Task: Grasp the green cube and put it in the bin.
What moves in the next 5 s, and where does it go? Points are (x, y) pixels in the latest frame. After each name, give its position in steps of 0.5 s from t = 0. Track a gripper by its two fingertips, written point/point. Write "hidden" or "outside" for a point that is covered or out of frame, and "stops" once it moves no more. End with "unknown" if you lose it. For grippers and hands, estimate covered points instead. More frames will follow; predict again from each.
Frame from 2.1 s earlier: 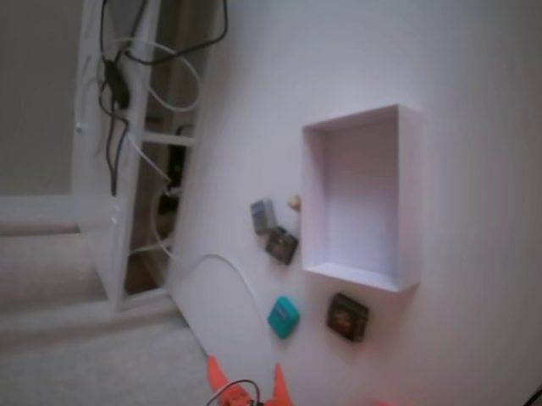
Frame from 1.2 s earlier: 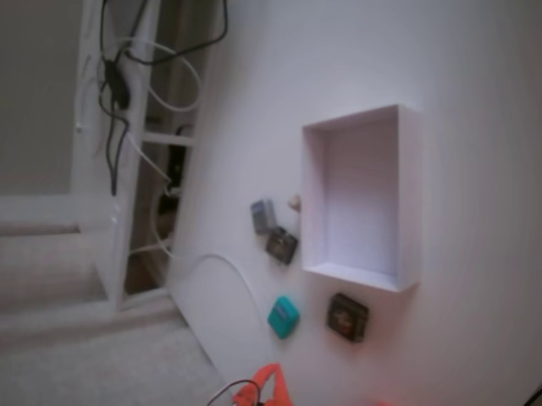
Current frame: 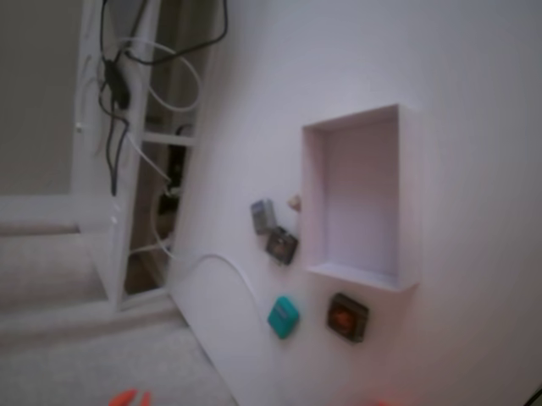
orange gripper: (136, 391)/(148, 392) (186, 322)/(222, 354) (219, 302)/(258, 346) (227, 290)/(269, 339) (246, 292)/(286, 342) (258, 288)/(296, 336) (261, 285)/(299, 332) (262, 286)/(298, 328) (272, 294)/(297, 328) (278, 299)/(297, 328) (278, 298)/(297, 327)

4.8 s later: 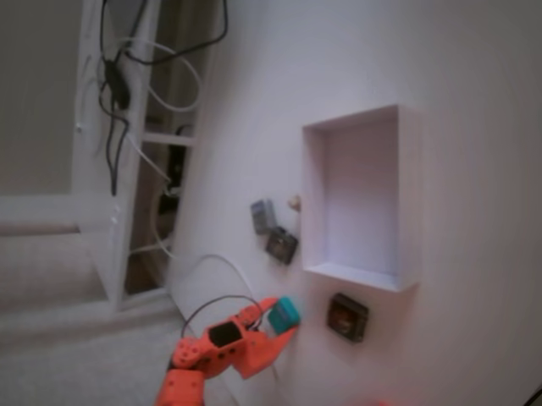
green dental floss box: (284, 316) (284, 314) (254, 293) (225, 271) (285, 258) (334, 245) (346, 235) (363, 213) (377, 196) stops
orange gripper: (278, 299)/(297, 327) (278, 296)/(296, 326) (248, 274)/(268, 304) (218, 251)/(240, 283) (281, 232)/(294, 274) (333, 216)/(340, 266) (318, 220)/(331, 266) (193, 264)/(247, 292) (98, 310)/(186, 320) (126, 360)/(212, 354) (164, 375)/(244, 368)

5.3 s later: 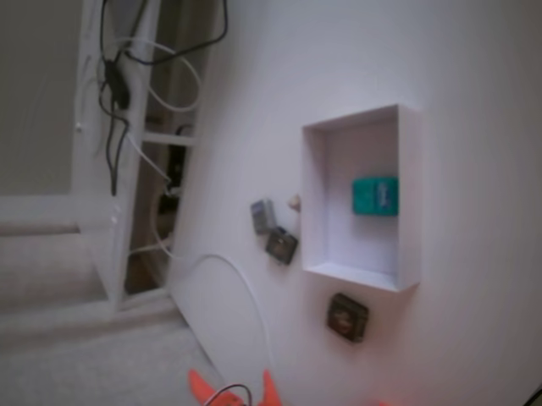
orange gripper: (191, 370)/(267, 370) (225, 370)/(268, 370) (260, 370)/(269, 371) (263, 376)/(269, 376) (264, 381)/(269, 382) (272, 381)/(277, 382) (274, 372)/(279, 373) (275, 365)/(281, 366) (278, 356)/(283, 358) stops

